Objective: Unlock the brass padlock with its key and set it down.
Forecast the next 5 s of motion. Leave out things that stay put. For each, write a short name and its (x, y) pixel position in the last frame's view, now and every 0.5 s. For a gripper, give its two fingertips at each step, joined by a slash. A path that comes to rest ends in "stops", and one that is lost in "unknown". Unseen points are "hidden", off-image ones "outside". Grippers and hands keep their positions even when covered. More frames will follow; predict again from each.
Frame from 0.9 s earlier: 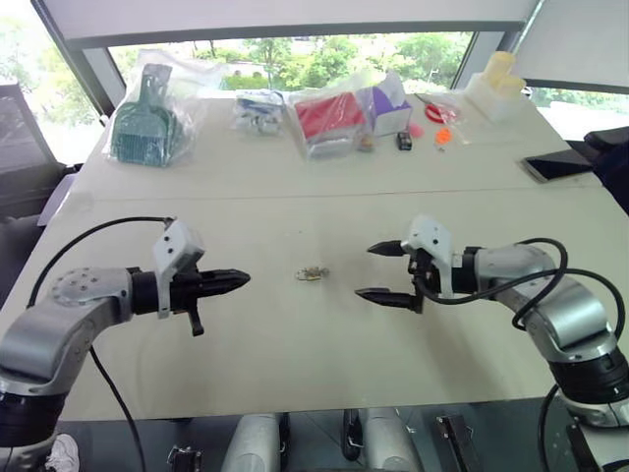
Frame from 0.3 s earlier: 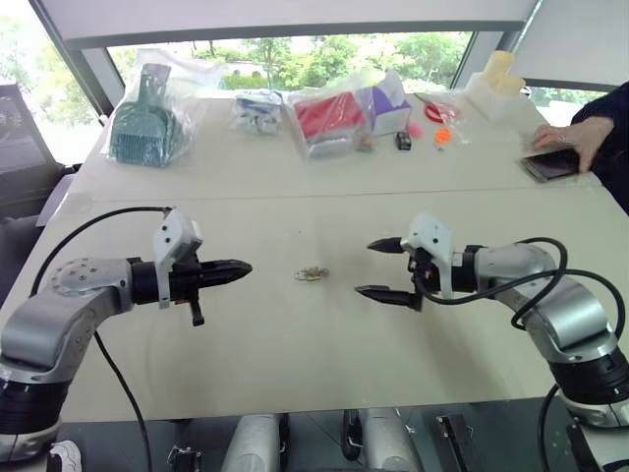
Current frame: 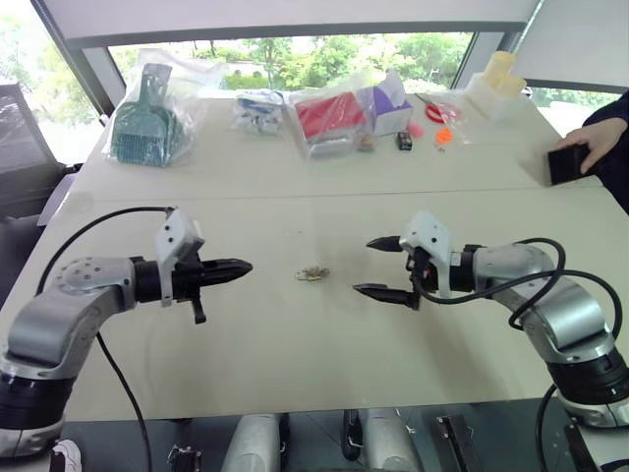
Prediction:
brass padlock: (309, 274) (309, 274) (309, 274) (309, 271) (307, 256) (306, 242) (306, 239) stops
small silver key: (324, 271) (324, 271) (324, 271) (324, 269) (324, 256) (323, 243) (323, 238) (324, 236) (324, 235) (324, 236) hidden
left gripper: (253, 265)/(253, 267) (281, 250)/(289, 277) (302, 248)/(313, 283) (311, 252)/(319, 277) (311, 244)/(318, 263) (312, 236)/(316, 250) (312, 233)/(316, 246) stops
right gripper: (366, 245)/(352, 286) (368, 239)/(352, 280) (373, 238)/(354, 279) (373, 237)/(354, 278) (353, 220)/(339, 264) (333, 203)/(324, 250) (322, 227)/(320, 240) (319, 225)/(320, 245) (317, 215)/(319, 255) (313, 215)/(314, 252) (308, 226)/(310, 242)

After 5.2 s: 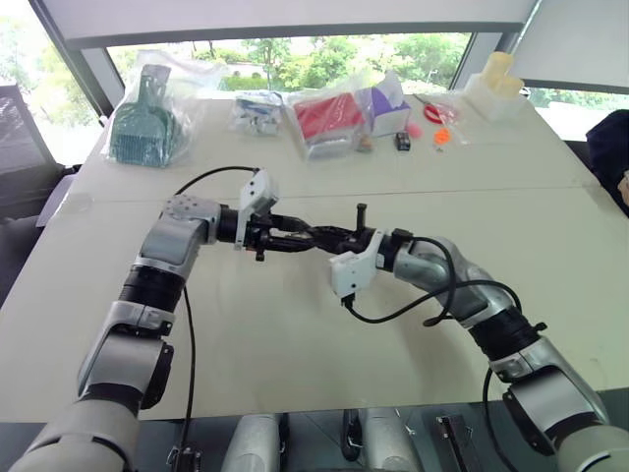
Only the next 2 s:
left gripper: (312, 228)/(314, 245) (303, 225)/(304, 238) (294, 228)/(293, 231) (287, 234)/(286, 237) (276, 243)/(276, 246)

